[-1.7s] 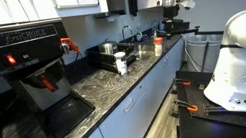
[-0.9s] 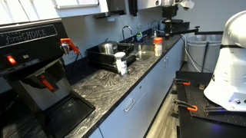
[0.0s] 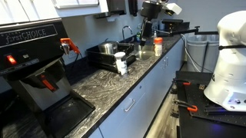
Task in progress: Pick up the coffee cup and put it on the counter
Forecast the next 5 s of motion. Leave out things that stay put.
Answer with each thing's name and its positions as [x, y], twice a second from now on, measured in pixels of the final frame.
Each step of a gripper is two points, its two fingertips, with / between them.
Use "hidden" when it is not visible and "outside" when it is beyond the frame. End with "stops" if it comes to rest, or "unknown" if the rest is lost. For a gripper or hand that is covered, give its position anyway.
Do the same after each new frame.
gripper: [140, 39]/[141, 45] [139, 40]/[140, 46] [132, 40]/[133, 47] [120, 49]/[122, 60] [111, 60]/[113, 74] [111, 64]/[113, 78] [105, 66]/[105, 85] [87, 72]/[80, 96] [73, 79]/[61, 105] [71, 81]/[58, 108] [71, 81]/[58, 108]

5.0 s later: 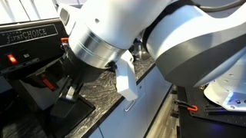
black coffee filter basket: [45, 76] [45, 76] [45, 76] [45, 76] [45, 76] [45, 76] [45, 76] [46, 76] [46, 77] [45, 78] [45, 82]
gripper: [71, 81]/[58, 108] [71, 81]/[58, 108] [72, 80]/[57, 106] [74, 76]/[57, 102] [64, 73]/[44, 97] [54, 72]/[32, 94] [48, 74]/[31, 90] [44, 77]/[38, 83] [46, 78]/[39, 84] [46, 80]/[40, 86] [41, 85]/[34, 92]

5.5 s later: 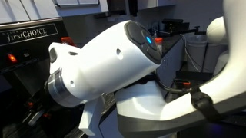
black coffee filter basket: [48, 98] [64, 91] [80, 84] [94, 77] [102, 74] [105, 76] [106, 77] [108, 78] [114, 78] [121, 78] [123, 77]
gripper: [38, 102]/[31, 111] [56, 92]/[51, 98] [70, 86]/[65, 92] [83, 83]/[79, 87] [92, 77]/[89, 81] [96, 83]/[93, 87] [96, 83]/[93, 87] [97, 83]/[94, 87] [104, 82]/[100, 85] [111, 79]/[108, 82] [112, 76]/[108, 79]

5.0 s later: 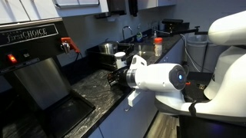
black coffee filter basket: [123, 77] [116, 78] [111, 80] [109, 78] [108, 77] [107, 77] [109, 80] [109, 82] stops
gripper: [112, 76]/[108, 79] [105, 77]/[101, 79] [100, 79]/[96, 82] [98, 77]/[95, 79] [97, 75]/[94, 77] [97, 74]/[94, 77] [98, 81]/[95, 84] [98, 85]/[95, 88] [102, 95]/[98, 99] [105, 94]/[96, 104] [107, 94]/[97, 107]

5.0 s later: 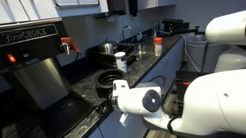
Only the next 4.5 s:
gripper: [107, 94]/[97, 107] [104, 104]/[95, 120] [107, 120]/outside [113, 111]/[109, 129] [116, 108]/[114, 124] [115, 110]/[116, 126] [111, 110]/[113, 128] [104, 103]/[106, 121] [101, 94]/[100, 110] [91, 76]/[85, 91]

